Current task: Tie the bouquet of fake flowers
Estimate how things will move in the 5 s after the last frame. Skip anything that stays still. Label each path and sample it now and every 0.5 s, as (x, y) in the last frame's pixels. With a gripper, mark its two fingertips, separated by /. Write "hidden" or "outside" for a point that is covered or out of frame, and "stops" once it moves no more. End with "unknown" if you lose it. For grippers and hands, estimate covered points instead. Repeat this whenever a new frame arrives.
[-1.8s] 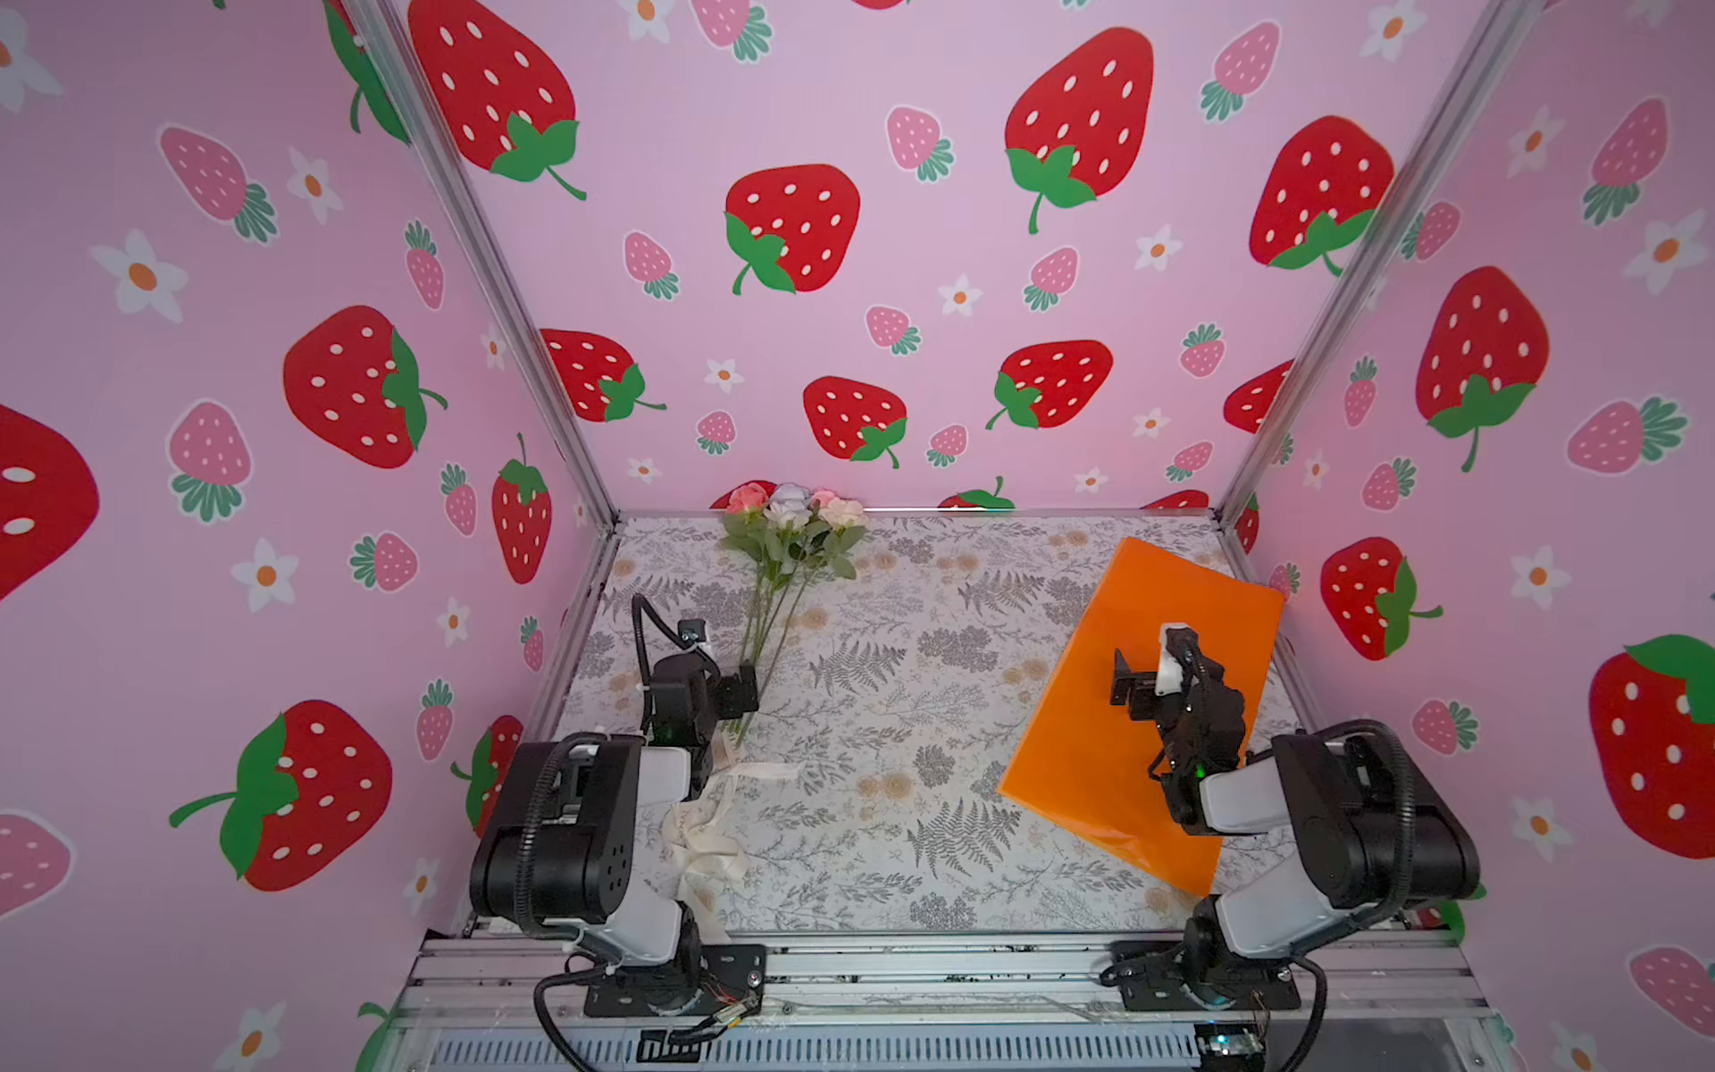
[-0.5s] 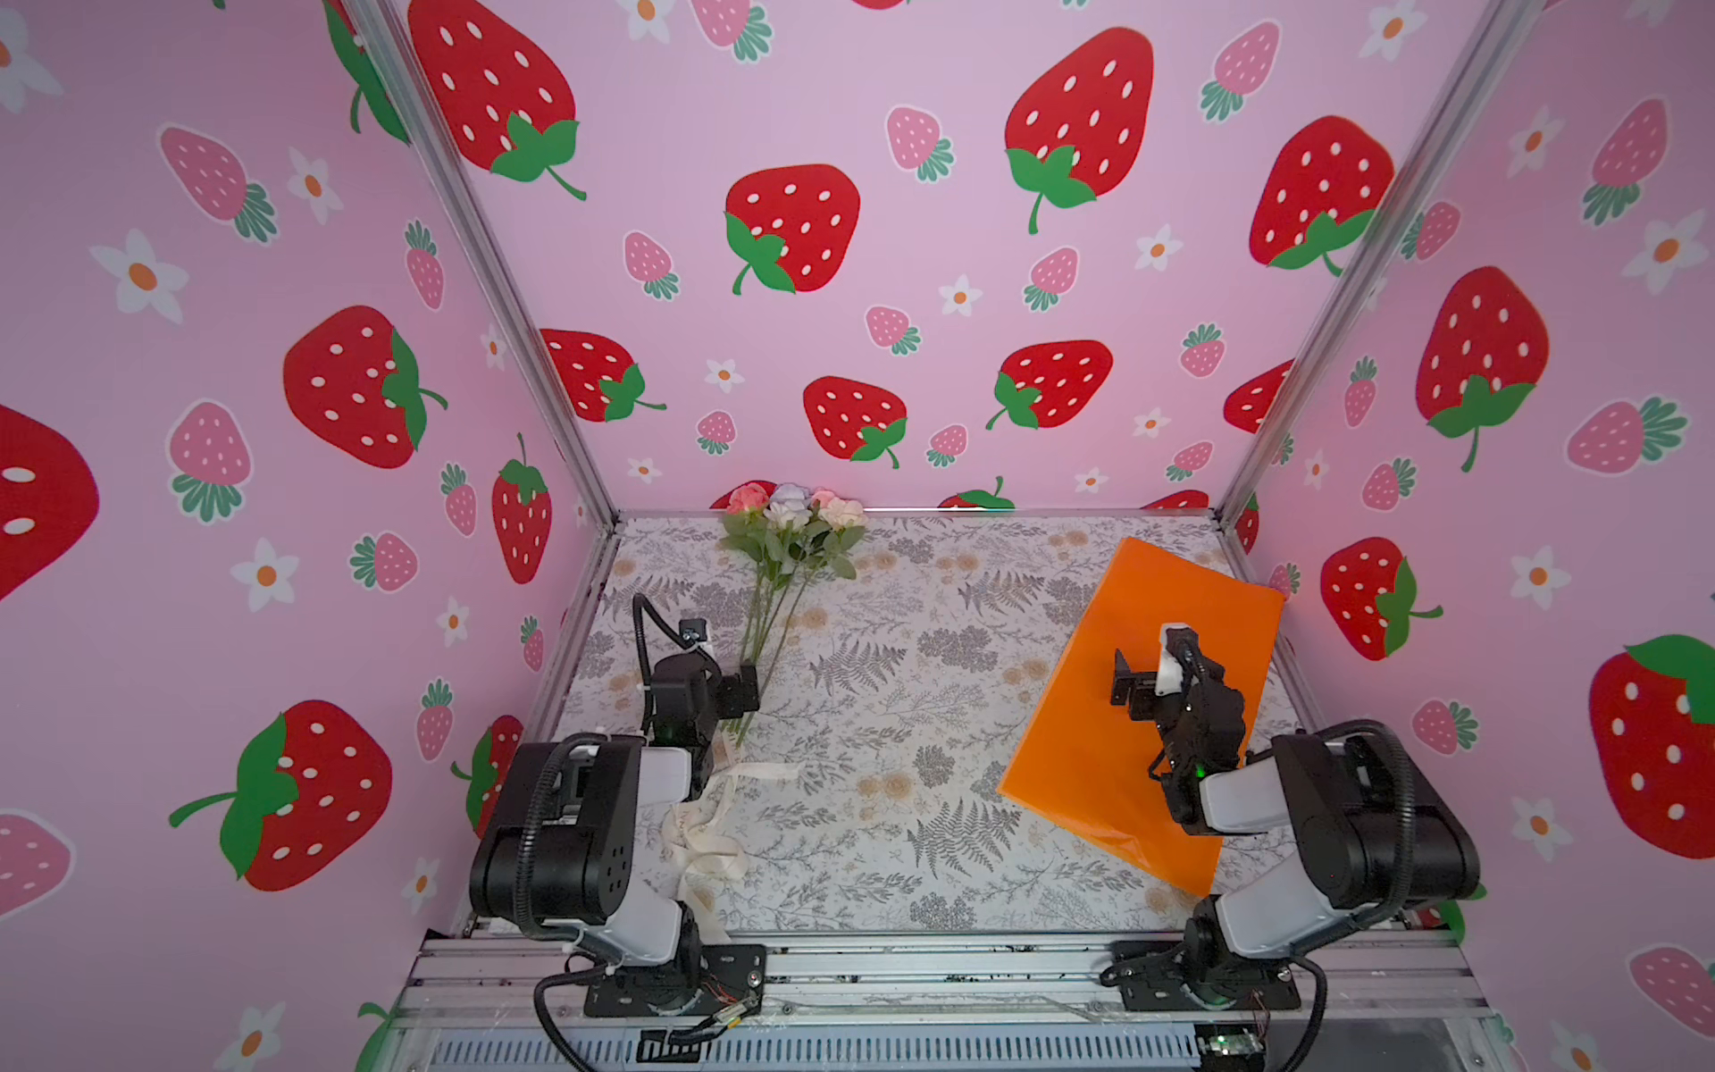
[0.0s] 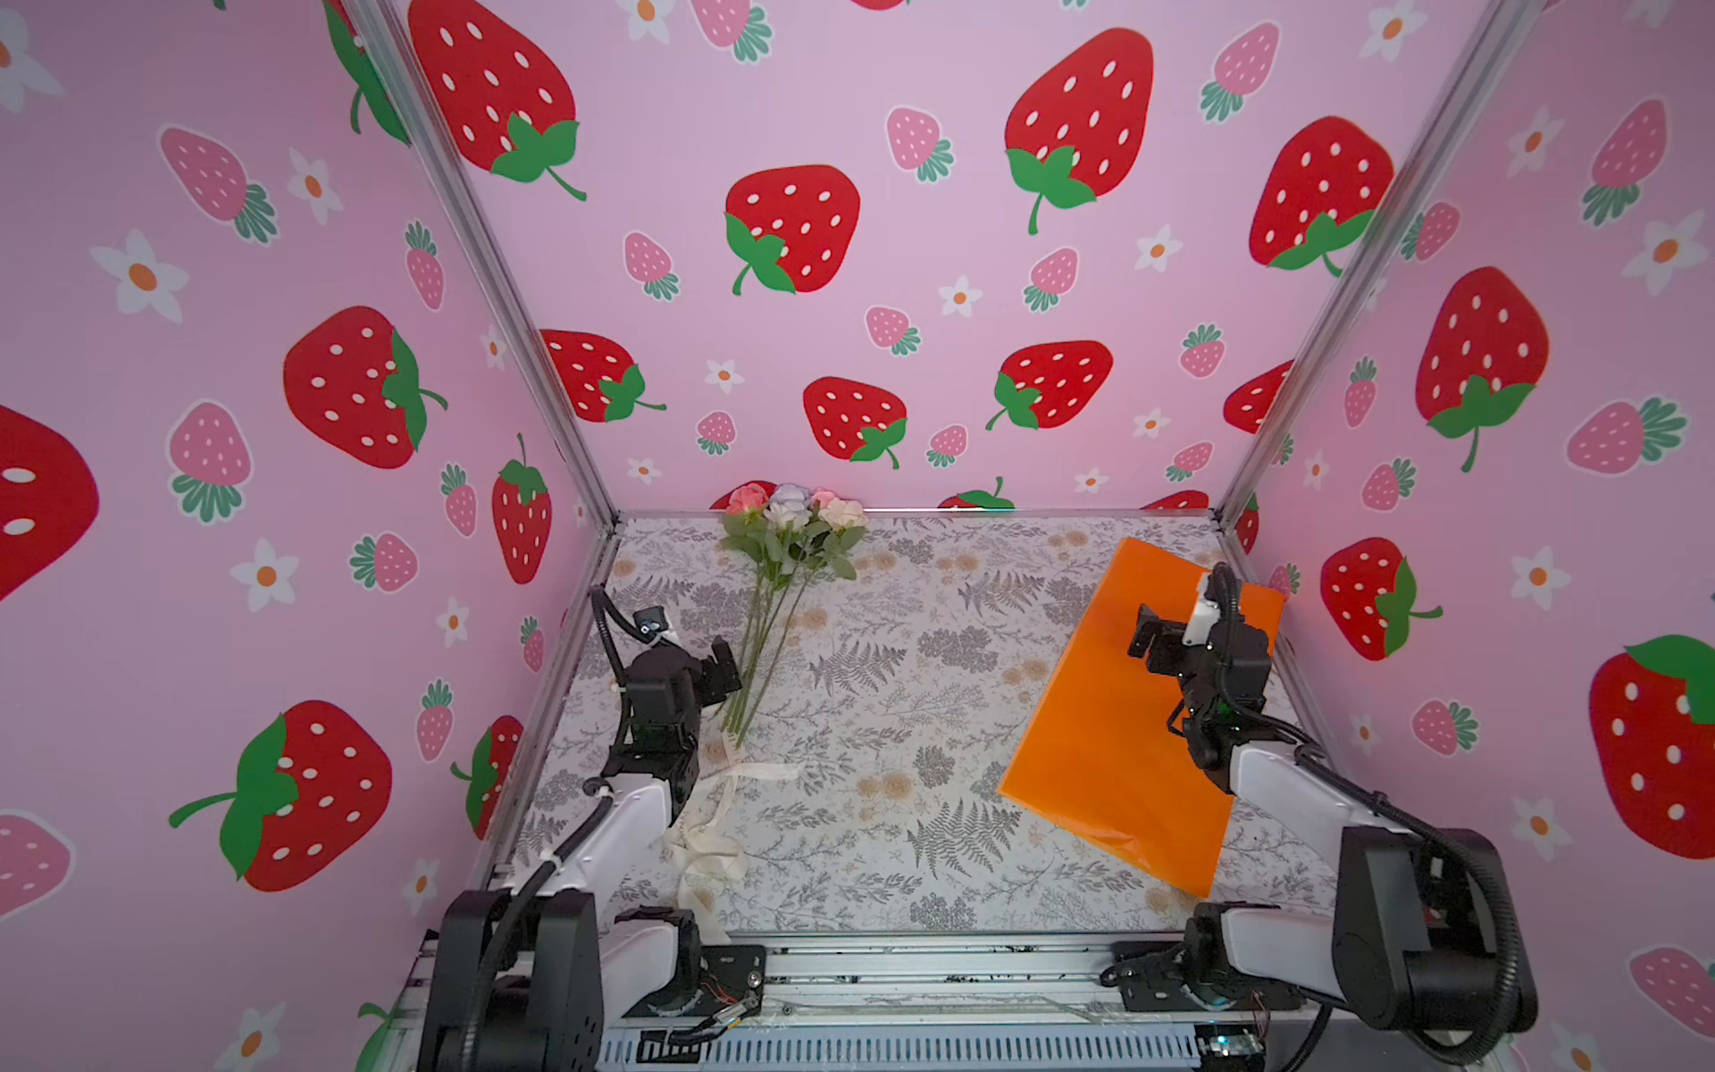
orange wrapping paper: (1147, 708) (1147, 708) (1147, 708) (1110, 708) (1035, 717) (982, 742) (941, 761) (937, 756) (938, 737) stops
cream fake rose: (788, 611) (788, 611) (788, 611) (784, 610) (767, 606) (743, 602) (724, 598) stops
cream fake rose: (764, 614) (764, 614) (764, 614) (763, 613) (751, 610) (725, 608) (705, 606) stops
light pink fake rose: (777, 603) (777, 603) (777, 603) (775, 602) (764, 599) (744, 595) (729, 592) stops
coral pink fake rose: (750, 603) (750, 603) (750, 603) (747, 603) (734, 602) (713, 598) (697, 595) stops
white fake rose: (764, 600) (764, 600) (764, 600) (763, 600) (752, 599) (729, 595) (710, 592) stops
left gripper: (715, 638)/(724, 641) (771, 653)/(770, 674) (820, 635)/(821, 668) (839, 579)/(849, 611) (830, 558)/(841, 585) (829, 567)/(841, 594) (835, 603)/(850, 631) (857, 693)/(877, 724) (861, 691)/(882, 720) (861, 689)/(884, 718) (871, 710)/(880, 723)
right gripper: (1136, 616)/(1144, 606) (1121, 650)/(1131, 629) (1107, 672)/(1115, 647) (1063, 680)/(1069, 659) (1002, 694)/(1003, 674) (980, 715)/(973, 691) (981, 739)/(969, 713) (1032, 749)/(1024, 729) (1017, 712)/(1014, 702) stops

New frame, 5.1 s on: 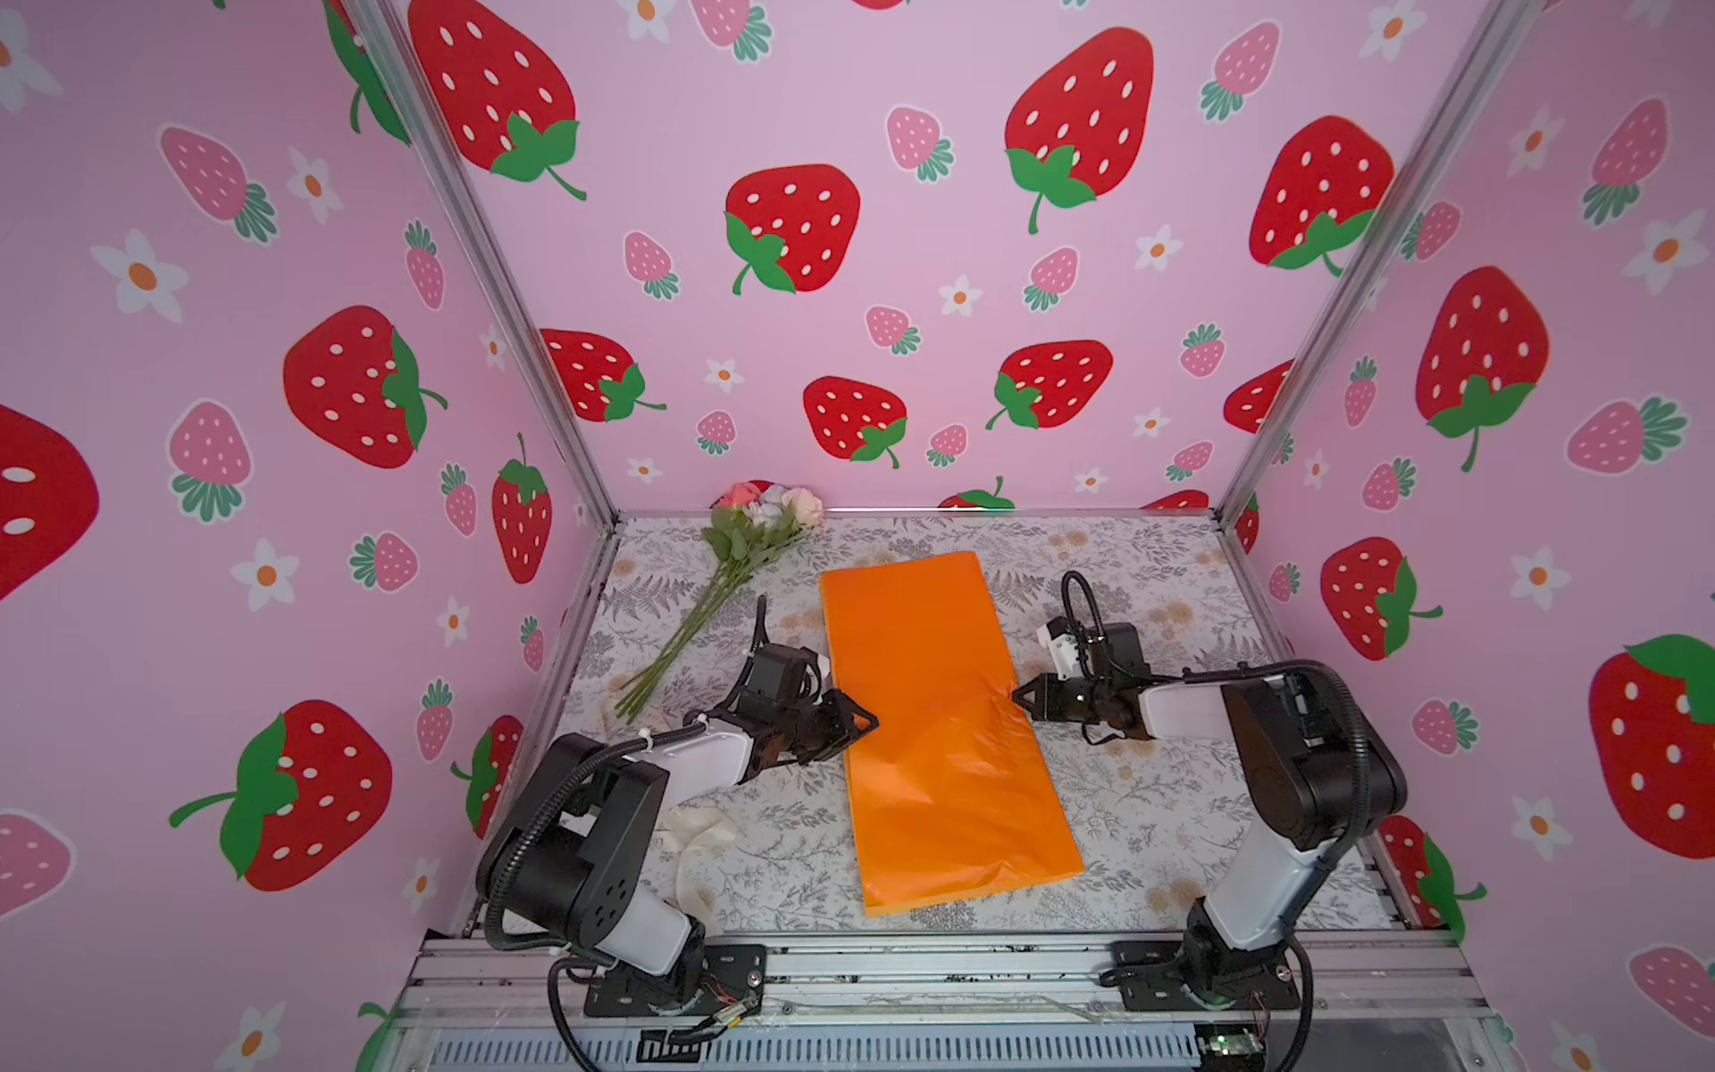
orange wrapping paper: (941, 734) (938, 736) (935, 737) (933, 724) (933, 720) (935, 723) (961, 707) (1004, 678) (1024, 662) (1009, 670) (990, 686)
left gripper: (874, 716)/(879, 724) (879, 706)/(883, 714) (884, 697)/(887, 705) (896, 653)/(899, 661) (904, 631)/(906, 639) (909, 624)/(912, 632) (918, 631)/(925, 645) (930, 646)/(942, 670) (926, 668)/(940, 697) (907, 692)/(919, 719) (888, 699)/(899, 726)
right gripper: (1016, 702)/(1010, 694) (1032, 697)/(1017, 674) (1048, 691)/(1024, 654) (950, 804)/(960, 755) (940, 830)/(959, 790) (988, 798)/(1000, 779) (1050, 741)/(1058, 728) (1122, 669)/(1130, 651) (1160, 673)/(1170, 657) (1159, 661)/(1168, 649) (1147, 652)/(1153, 642)

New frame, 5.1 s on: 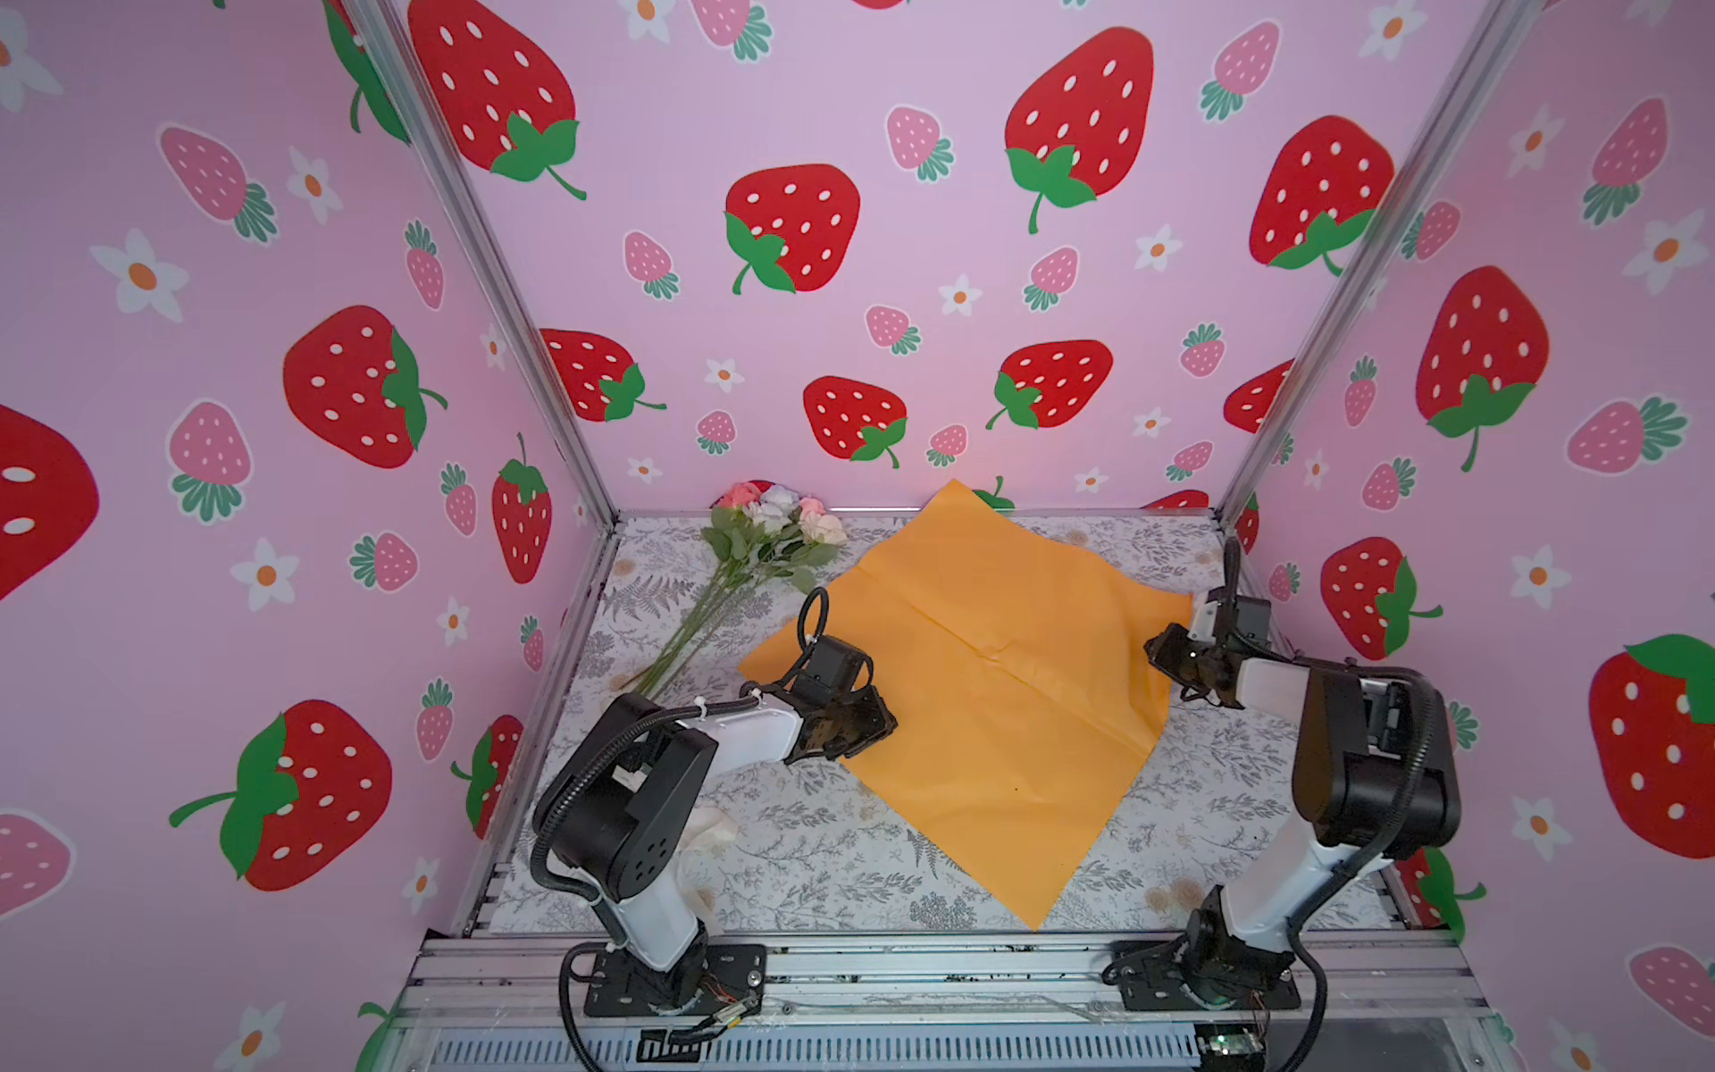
cream fake rose: (737, 608) (737, 608) (737, 608) (737, 608) (737, 608) (737, 608) (737, 608) (737, 608) (737, 608) (766, 564) (886, 615)
left gripper: (884, 699)/(895, 726) (882, 702)/(892, 729) (877, 698)/(888, 725) (824, 648)/(834, 677) (750, 589)/(755, 621) (750, 594)/(747, 626) (748, 602)/(742, 629) (745, 610)/(738, 631) (742, 619)/(734, 632) (769, 586)/(761, 597) (885, 625)/(877, 636)
right gripper: (1144, 651)/(1150, 641) (1163, 632)/(1155, 603) (1087, 713)/(1076, 693) (1085, 705)/(1072, 687) (1079, 687)/(1064, 667) (1064, 688)/(1053, 672) (1063, 687)/(1053, 672) (1066, 685)/(1056, 671) (1069, 683)/(1058, 670) (1078, 690)/(1067, 674) (1092, 695)/(1081, 677)

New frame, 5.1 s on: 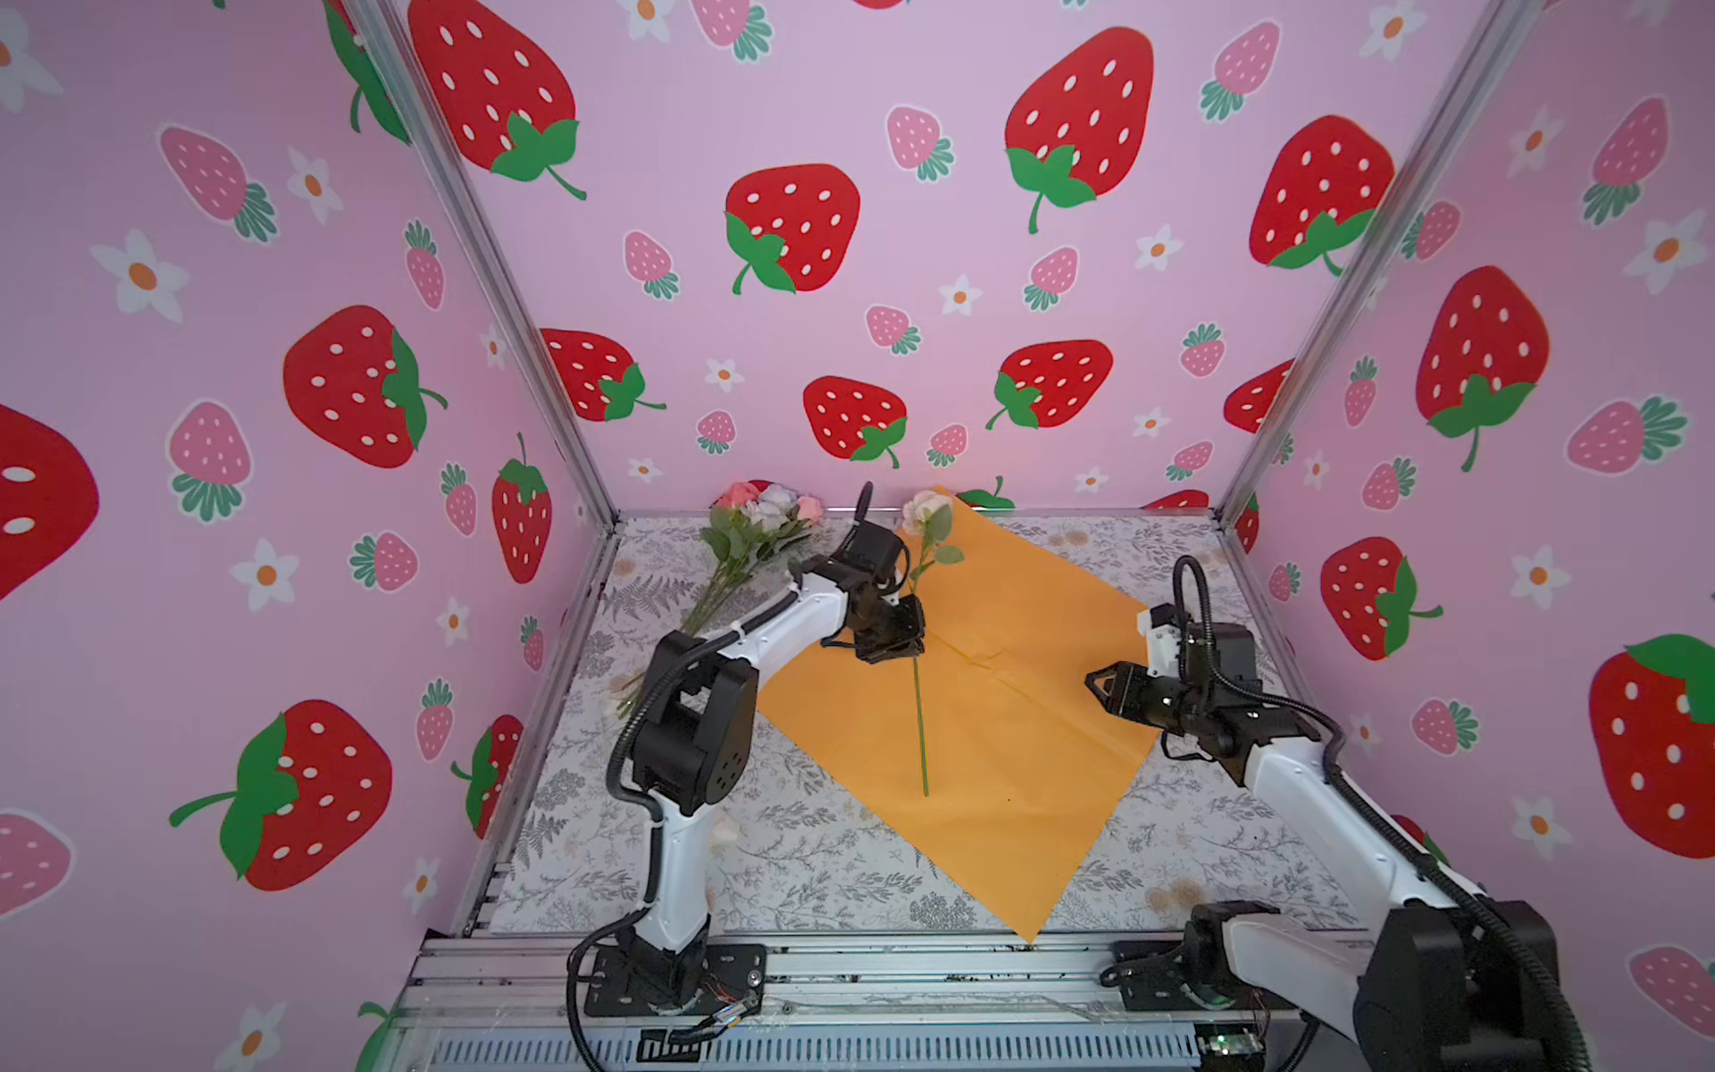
cream fake rose: (925, 635) (965, 639) (985, 651) stops
left gripper: (922, 641)/(914, 651) (966, 639)/(958, 649) (995, 643)/(980, 659) (946, 624)/(933, 646) (861, 591)/(858, 617) (778, 567)/(782, 595) (736, 575)/(735, 602) (720, 575)/(716, 602) stops
right gripper: (1096, 697)/(1085, 678) (1094, 709)/(1083, 690) (1093, 713)/(1083, 694) (1084, 709)/(1073, 688) (1070, 702)/(1058, 680) (1049, 693)/(1036, 670) (1018, 683)/(1004, 663) (1009, 684)/(996, 665) stops

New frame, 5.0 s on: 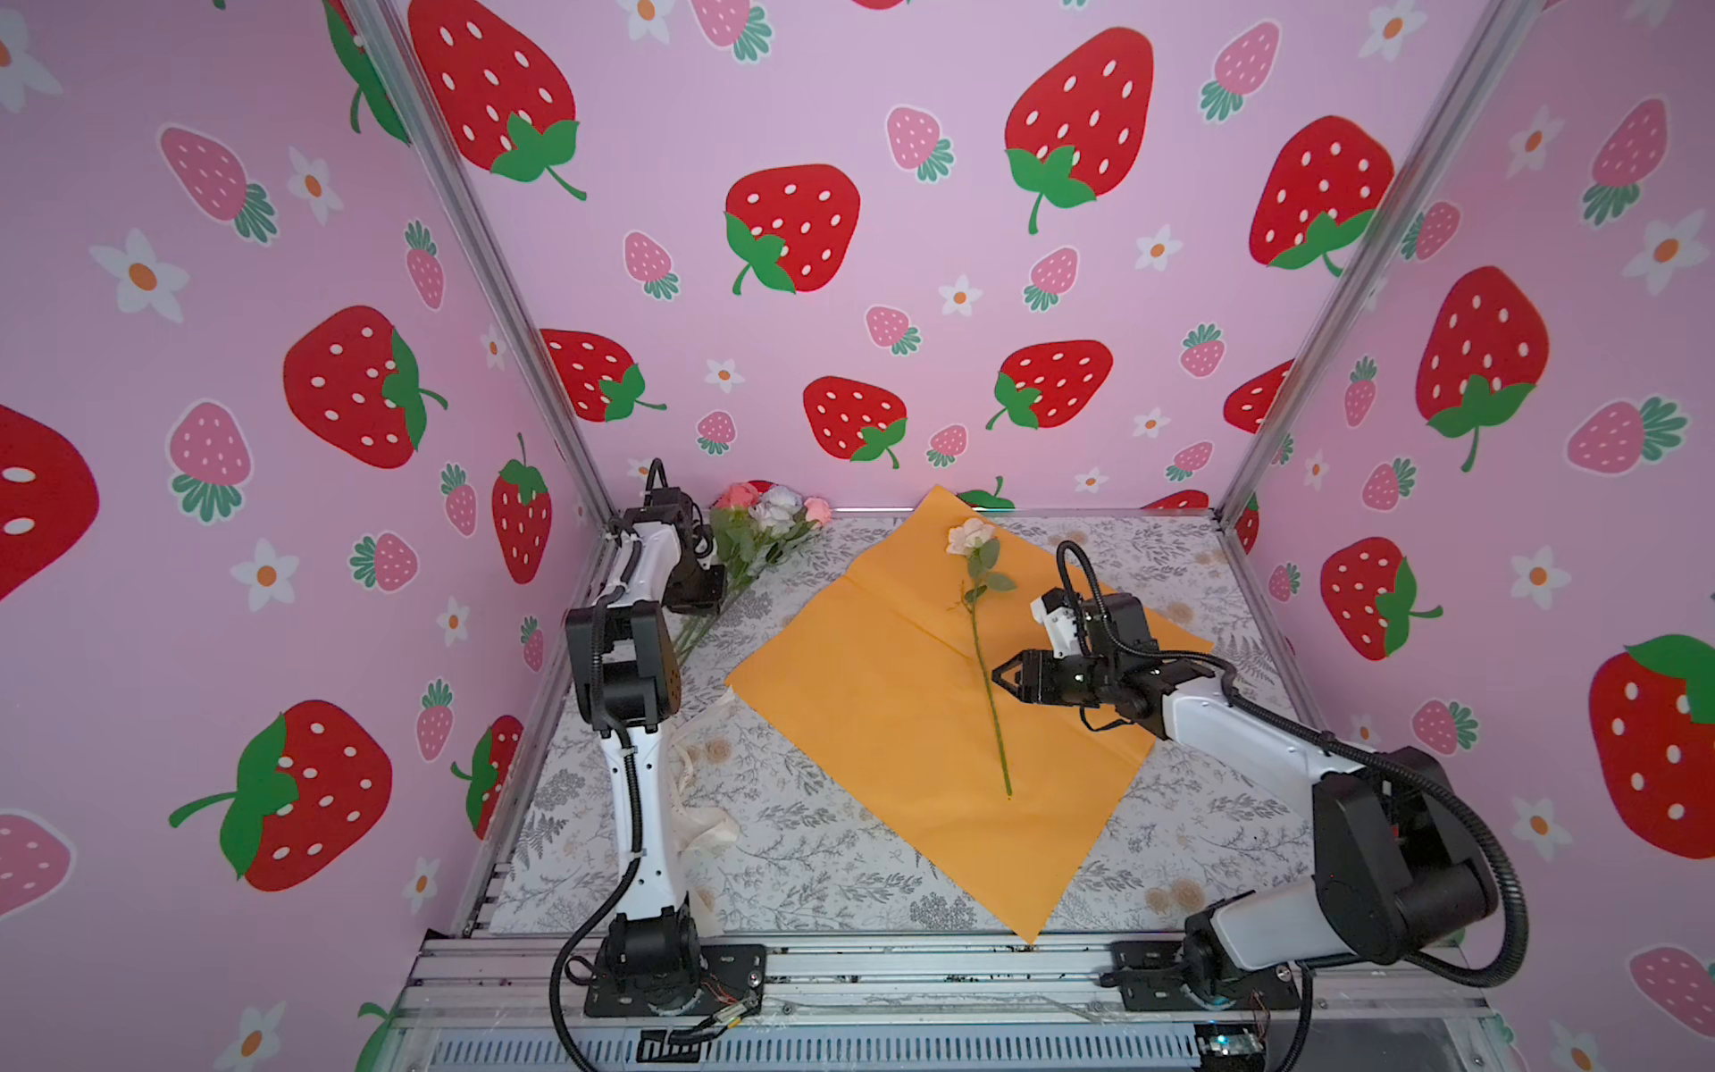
cream fake rose: (713, 608) (718, 613) (731, 621) (742, 627) (742, 627) (755, 627) (821, 627) (887, 627) (949, 643) (959, 651) (962, 658)
left gripper: (724, 587)/(715, 611) (729, 595)/(722, 621) (730, 606)/(729, 630) (735, 618)/(741, 641) (744, 624)/(747, 643) (760, 621)/(757, 632) (822, 619)/(818, 630) (884, 616)/(879, 627) (946, 635)/(938, 646) (962, 641)/(954, 651) (950, 600)/(956, 625)
right gripper: (1005, 689)/(991, 670) (1005, 689)/(991, 670) (1007, 691)/(994, 672) (1011, 697)/(999, 678) (1012, 701)/(1000, 683) (1012, 699)/(999, 680) (1034, 698)/(1022, 678) (1056, 697)/(1045, 675) (1050, 716)/(1040, 694) stops

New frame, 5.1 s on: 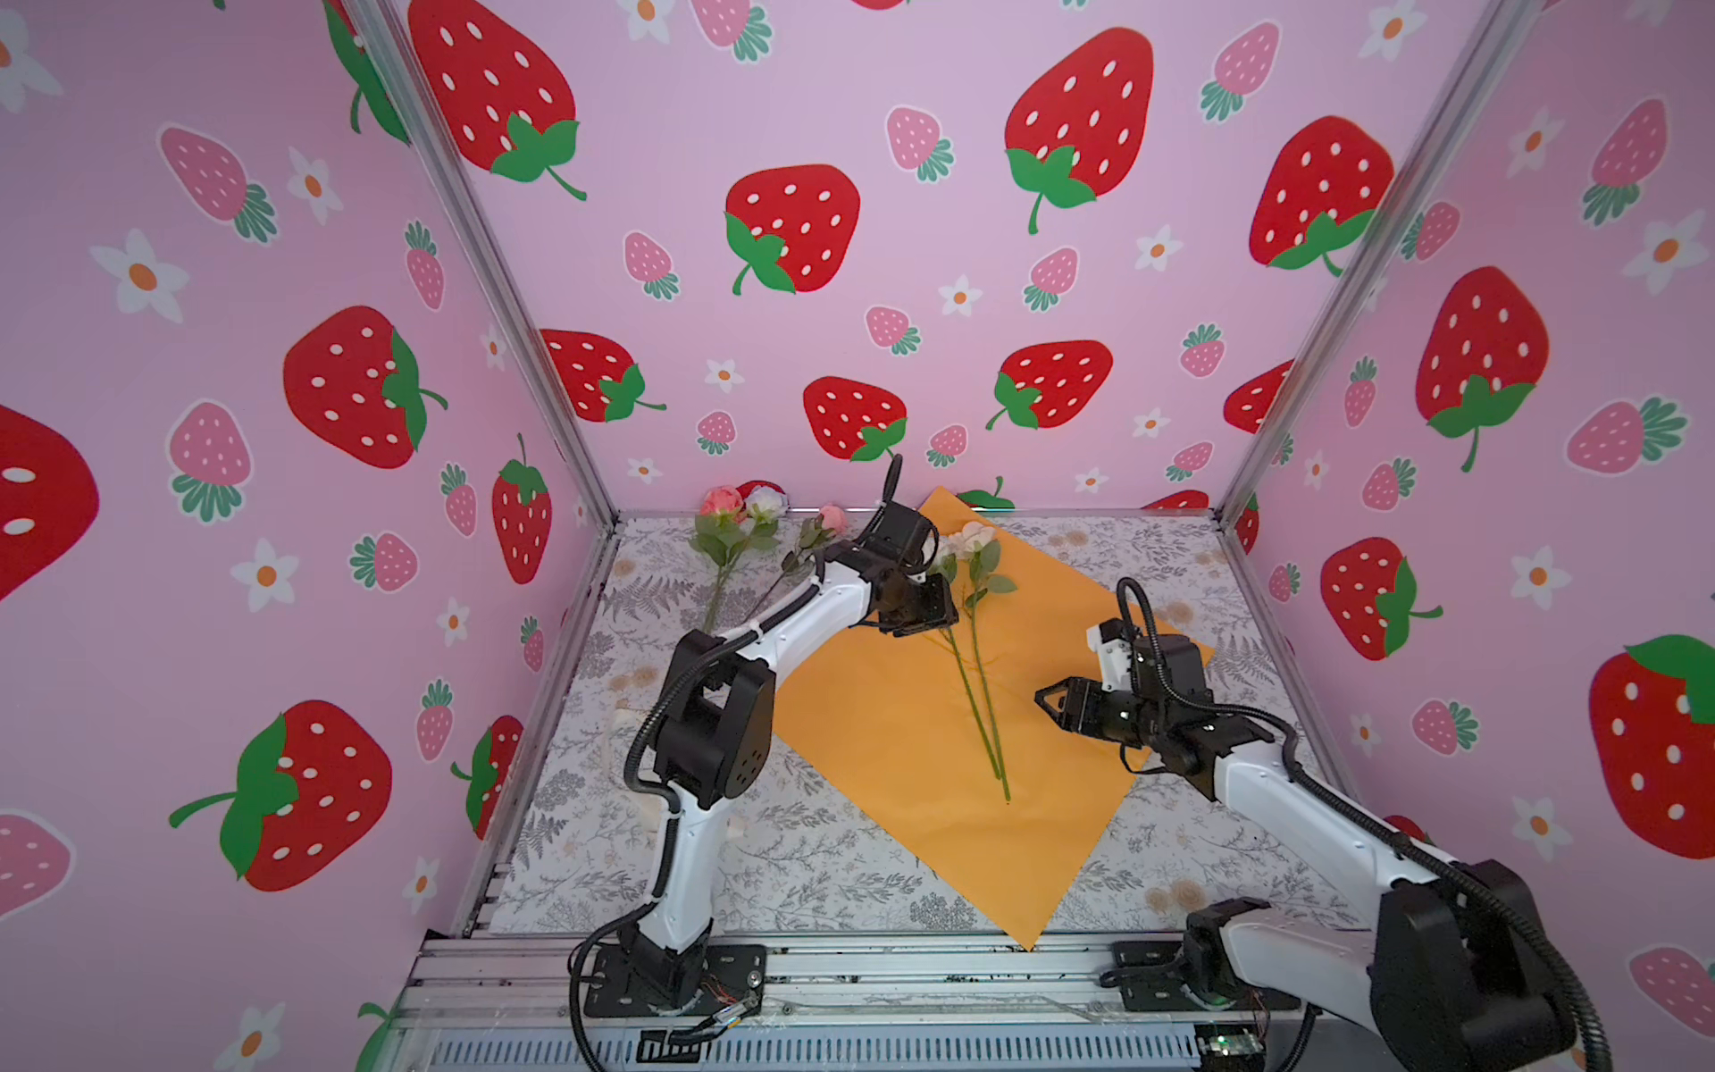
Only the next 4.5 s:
light pink fake rose: (766, 590) (766, 590) (766, 590) (766, 590) (777, 580) (861, 601) (956, 620) (988, 632) stops
left gripper: (949, 595)/(957, 622) (795, 572)/(793, 602) (785, 575)/(775, 601) (776, 589)/(766, 606) (789, 586)/(781, 596) (871, 595)/(864, 606) (963, 610)/(956, 621) (995, 619)/(985, 630) (989, 611)/(988, 631) (870, 570)/(877, 598)
right gripper: (1048, 713)/(1034, 694) (987, 705)/(972, 684) (957, 701)/(941, 682) (958, 702)/(942, 683) (973, 707)/(959, 686) (1024, 712)/(1014, 689) (1054, 721)/(1045, 696) (1052, 729)/(1039, 705) (1046, 732)/(1033, 708) (1006, 716)/(991, 694)

